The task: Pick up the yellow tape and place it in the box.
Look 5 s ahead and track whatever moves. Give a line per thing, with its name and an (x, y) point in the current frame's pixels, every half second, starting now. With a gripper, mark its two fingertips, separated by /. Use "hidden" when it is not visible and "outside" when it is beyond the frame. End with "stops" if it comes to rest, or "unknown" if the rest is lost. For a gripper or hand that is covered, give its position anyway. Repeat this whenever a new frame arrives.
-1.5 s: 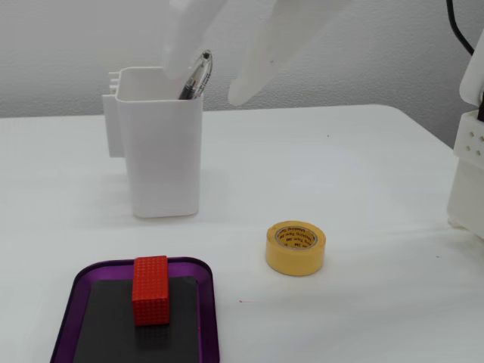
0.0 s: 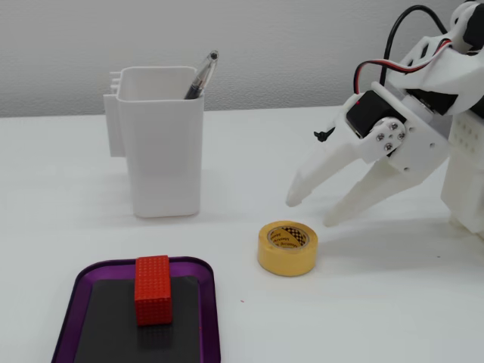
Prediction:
yellow tape roll: (287, 248) (287, 248) (285, 245) (275, 229) (265, 214) (187, 312) (140, 330) (132, 336) stops
gripper: (332, 175)/(324, 159) (333, 166)/(322, 151) (322, 201)/(309, 186) (319, 215)/(318, 214) (283, 201)/(282, 200) (218, 303)/(218, 302) (183, 301)/(182, 297) (186, 246)/(177, 231) (304, 90)/(291, 82) (335, 151)/(327, 141) (346, 201)/(339, 190)

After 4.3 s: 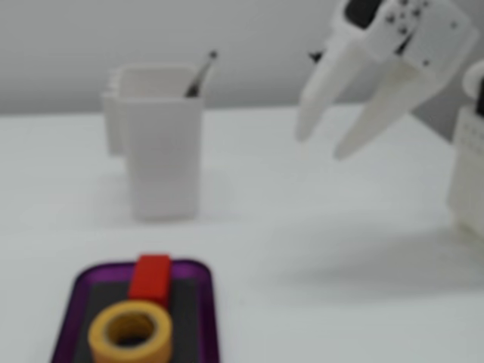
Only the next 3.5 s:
gripper: (331, 128)/(322, 118) (343, 192)/(335, 181) (353, 212)/(353, 211) stops

